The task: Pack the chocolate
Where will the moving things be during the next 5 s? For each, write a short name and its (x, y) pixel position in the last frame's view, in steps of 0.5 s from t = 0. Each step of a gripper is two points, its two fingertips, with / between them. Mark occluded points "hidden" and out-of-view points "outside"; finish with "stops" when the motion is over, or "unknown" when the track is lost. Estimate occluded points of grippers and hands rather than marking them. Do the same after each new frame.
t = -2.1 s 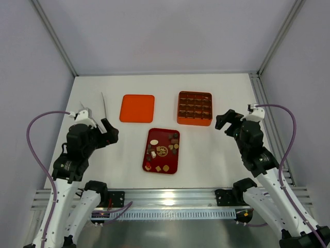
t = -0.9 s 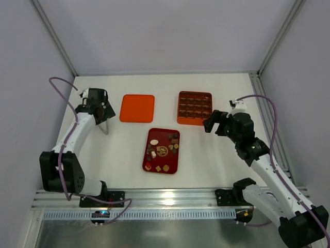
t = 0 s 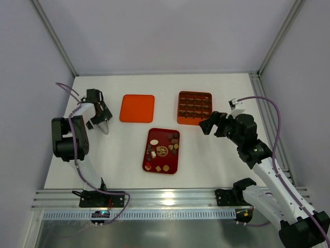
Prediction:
metal tongs: (98, 114) (98, 114) (96, 111) (94, 103) (106, 111) (129, 133) (136, 150) (137, 158) (139, 160) (140, 161) (142, 160)
robot's left gripper: (94, 128)/(108, 120) (97, 125)/(106, 120) (96, 121)/(102, 117) (91, 115)/(97, 111) (104, 118)/(112, 115) (124, 139)/(131, 139) (130, 157)/(136, 159) (130, 165)/(136, 166) (133, 167)/(139, 168) (135, 166)/(141, 167) (137, 165)/(141, 167)

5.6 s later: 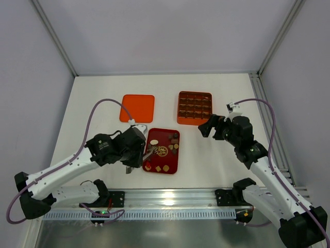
metal tongs: (143, 159) (159, 128) (175, 102) (178, 101) (178, 101) (178, 100) (170, 103) (155, 143) (147, 154) stops
white chocolate cube: (155, 151) hidden hidden hidden hidden hidden (184, 98) stops
robot's left gripper: (139, 162)/(142, 163) (152, 140)/(156, 141) (173, 106)/(177, 107) (175, 104)/(178, 105) (175, 105)/(179, 106) (176, 103)/(181, 105) (163, 107)/(169, 109) (149, 148)/(155, 150) (144, 157)/(149, 159) stops
robot's right gripper: (200, 126)/(214, 127) (200, 128)/(215, 128) (203, 129)/(218, 129) (205, 130)/(220, 131) (205, 130)/(220, 131) (205, 130)/(220, 131) (205, 130)/(220, 131) (204, 132)/(219, 133) stops

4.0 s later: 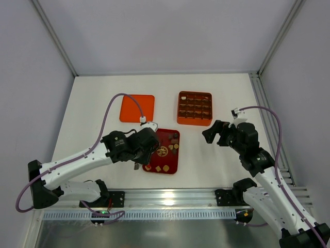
metal tongs: (147, 154) (148, 156) (148, 157) (149, 157) (149, 158) (149, 158) (151, 159) (160, 138) (174, 118) (187, 104) (187, 104)
robot's left gripper: (144, 157)/(149, 159) (143, 159)/(148, 160) (144, 159)/(149, 161) (145, 160)/(149, 162) (144, 161)/(150, 163) (144, 162)/(149, 164) (146, 163)/(149, 165) (155, 145)/(159, 146) (178, 107)/(182, 108) (184, 106)/(187, 107) (183, 105)/(187, 107)
robot's right gripper: (203, 132)/(219, 133) (203, 133)/(219, 134) (203, 133)/(218, 134) (203, 134)/(218, 134) (203, 134)/(218, 135) (203, 134)/(218, 135) (203, 134)/(218, 135) (203, 134)/(219, 135) (207, 131)/(222, 132) (211, 133)/(227, 133) (210, 133)/(226, 133)

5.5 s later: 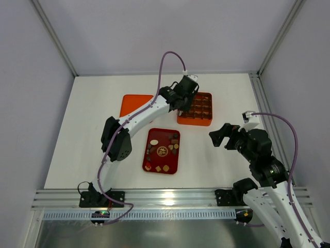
metal tongs: (186, 104) (169, 112) (151, 135) (137, 156) (138, 156) (140, 156) (141, 155) (145, 151) (153, 141) (170, 125) (194, 105)
brown oblong chocolate: (152, 150) (152, 150) (152, 150) (152, 150) (152, 150) (152, 150) (153, 149) (156, 144) (166, 132) (173, 123) hidden
robot's left gripper: (182, 105)/(187, 107) (167, 114)/(172, 115) (138, 146)/(144, 148) (131, 160)/(136, 163) (132, 160)/(137, 163) (134, 159)/(139, 162) (136, 158)/(141, 161) (138, 159)/(142, 161) (142, 154)/(145, 156) (171, 125)/(174, 127) (191, 107)/(194, 109)
robot's right gripper: (210, 133)/(226, 133) (208, 132)/(224, 133) (205, 134)/(220, 134) (204, 135)/(219, 135) (204, 135)/(219, 135) (204, 134)/(219, 135) (204, 135)/(219, 135) (204, 135)/(219, 135) (204, 135)/(219, 135) (206, 133)/(221, 134) (212, 133)/(228, 133)

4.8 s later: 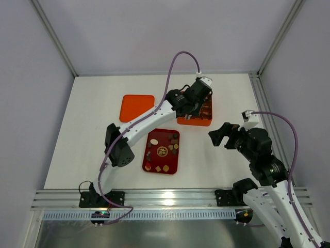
metal tongs: (195, 105) (193, 104) (193, 105) (194, 105) (177, 110) (162, 130) (163, 141) (165, 145) (166, 146) (182, 125) (197, 107)
robot's left gripper: (192, 108)/(196, 109) (190, 105)/(193, 107) (191, 106)/(194, 107) (190, 106)/(195, 108) (171, 110)/(178, 112) (156, 136)/(162, 138) (156, 143)/(162, 145) (157, 148)/(163, 150) (159, 149)/(162, 151) (174, 127)/(178, 128) (194, 110)/(198, 111)

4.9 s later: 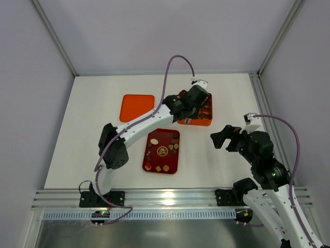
metal tongs: (195, 108) (199, 105) (199, 105) (190, 110) (172, 120) (156, 140) (154, 154) (157, 159) (160, 157) stops
robot's left gripper: (192, 111)/(195, 112) (197, 109)/(200, 110) (195, 108)/(201, 109) (195, 108)/(201, 110) (174, 114)/(180, 116) (149, 145)/(154, 147) (144, 161)/(150, 163) (151, 163)/(156, 166) (155, 161)/(160, 164) stops

